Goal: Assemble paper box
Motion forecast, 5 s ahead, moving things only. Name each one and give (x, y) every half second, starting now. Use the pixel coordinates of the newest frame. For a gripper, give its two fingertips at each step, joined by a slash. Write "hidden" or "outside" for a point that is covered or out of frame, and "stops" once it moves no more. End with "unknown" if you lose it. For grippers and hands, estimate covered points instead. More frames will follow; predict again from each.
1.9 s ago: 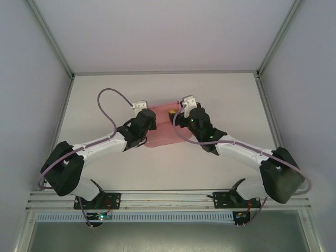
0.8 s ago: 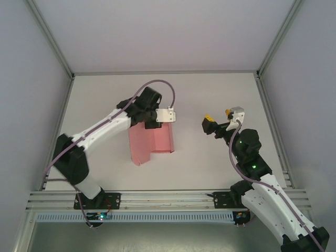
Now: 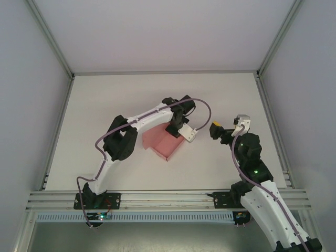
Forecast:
pink paper box: (164, 140) (167, 143) (167, 143) (166, 141) (165, 137) (166, 131) (168, 130) (168, 130) (168, 130) (168, 127) (167, 122)
robot's left gripper: (181, 132)/(181, 133) (189, 131)/(178, 144) (182, 92)/(188, 114) (107, 115)/(125, 109) (107, 119)/(125, 112) (107, 119)/(126, 112) (118, 120)/(136, 119) (138, 117)/(150, 125) (145, 116)/(152, 123) (150, 120)/(150, 121) (152, 113)/(153, 113)
robot's right gripper: (215, 121)/(234, 121) (219, 123)/(238, 125) (206, 125)/(223, 123) (173, 135)/(182, 129) (176, 133)/(179, 131) (182, 132)/(183, 131) (182, 132)/(188, 132) (187, 122)/(203, 114) (181, 118)/(188, 108) (182, 115)/(183, 114) (183, 112)/(183, 112)

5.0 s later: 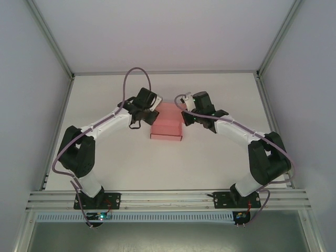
pink paper box: (167, 121) (167, 114) (166, 117) (164, 123) (162, 127) (162, 129) stops
robot's left gripper: (152, 113)/(153, 113) (153, 107)/(153, 107) (151, 108)/(151, 108) (150, 115)/(150, 115) (149, 120)/(151, 120) (132, 127)/(150, 127) (131, 124)/(148, 119) (142, 129)/(153, 123) (148, 127)/(154, 124) (150, 126)/(153, 125) (149, 126)/(149, 125)
robot's right gripper: (183, 113)/(183, 112) (181, 105)/(181, 105) (177, 106)/(178, 106) (177, 115)/(177, 115) (177, 122)/(178, 122) (179, 124)/(179, 124) (178, 126)/(179, 126) (177, 130)/(179, 130) (172, 138)/(185, 132) (180, 133)/(196, 128) (178, 122)/(192, 122)

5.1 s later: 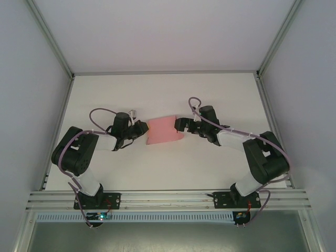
pink paper box: (164, 130) (164, 129) (168, 126) (180, 122) (183, 122) (181, 122) (181, 122) (183, 123) (180, 129) (172, 138) (173, 137)
robot's left gripper: (148, 126)/(149, 126) (149, 126)/(150, 126) (145, 117)/(156, 113) (167, 116)/(176, 135) (169, 117)/(175, 136) (169, 118)/(173, 132) (173, 121)/(175, 128) (174, 121)/(176, 129) (169, 129)/(171, 136) (165, 136)/(166, 142) (167, 134)/(168, 140)
robot's right gripper: (175, 123)/(189, 125) (167, 123)/(175, 125) (172, 119)/(176, 121) (189, 112)/(193, 116) (186, 117)/(189, 123) (185, 115)/(187, 121) (185, 114)/(188, 123) (190, 112)/(195, 127) (212, 106)/(220, 118) (213, 102)/(225, 106) (191, 122)/(202, 120)

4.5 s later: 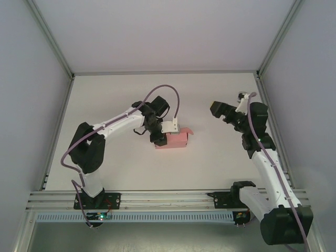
robot's left gripper: (165, 136)/(166, 142) (167, 134)/(168, 140) (167, 134)/(168, 140) (168, 134)/(169, 140) (168, 134)/(169, 140) (166, 133)/(168, 140) (165, 129)/(169, 139) (163, 120)/(171, 135) (144, 116)/(159, 127) (141, 127)/(156, 135) (144, 131)/(152, 135)
robot's right gripper: (212, 103)/(225, 106) (191, 122)/(201, 120) (187, 125)/(194, 123) (188, 128)/(190, 127) (188, 126)/(188, 126) (185, 126)/(185, 126) (184, 129)/(184, 129) stops

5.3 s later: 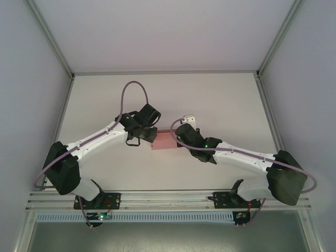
pink paper box: (166, 139) (165, 139) (164, 139) (164, 141) (164, 144) (163, 146) (162, 147) (161, 148) (162, 148) (164, 150) (166, 152)
robot's left gripper: (149, 131)/(153, 133) (151, 130)/(151, 130) (151, 130)/(152, 130) (151, 132)/(152, 132) (151, 133)/(153, 134) (145, 136)/(161, 137) (137, 139)/(153, 131) (146, 142)/(152, 137) (147, 139)/(151, 136) (147, 139)/(151, 137) (150, 141)/(153, 139)
robot's right gripper: (182, 131)/(183, 131) (182, 132)/(182, 132) (181, 132)/(181, 132) (180, 134)/(181, 133) (180, 136)/(181, 136) (179, 138)/(180, 138) (178, 140)/(179, 140) (177, 141)/(178, 141) (175, 142)/(185, 140) (174, 143)/(187, 141) (175, 148)/(190, 144)

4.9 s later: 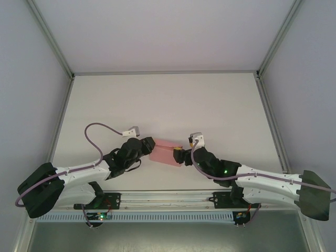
pink paper box: (166, 152) (167, 154) (166, 156) (164, 159) (161, 162) (159, 161) (158, 161) (160, 162) (161, 164) (163, 165) (164, 165)
robot's left gripper: (150, 141)/(153, 139) (151, 141)/(154, 140) (152, 143)/(156, 142) (151, 145)/(154, 143) (147, 149)/(151, 148) (144, 149)/(147, 148) (143, 147)/(145, 147) (145, 148)/(153, 147) (138, 142)/(156, 140) (138, 160)/(148, 154) (144, 156)/(151, 151)
robot's right gripper: (175, 148)/(189, 144) (170, 158)/(182, 149) (180, 147)/(194, 144) (178, 154)/(187, 153) (174, 163)/(181, 159) (170, 160)/(176, 157) (169, 157)/(173, 156) (178, 155)/(185, 152) (171, 151)/(183, 144) (172, 158)/(182, 152) (171, 158)/(180, 152)

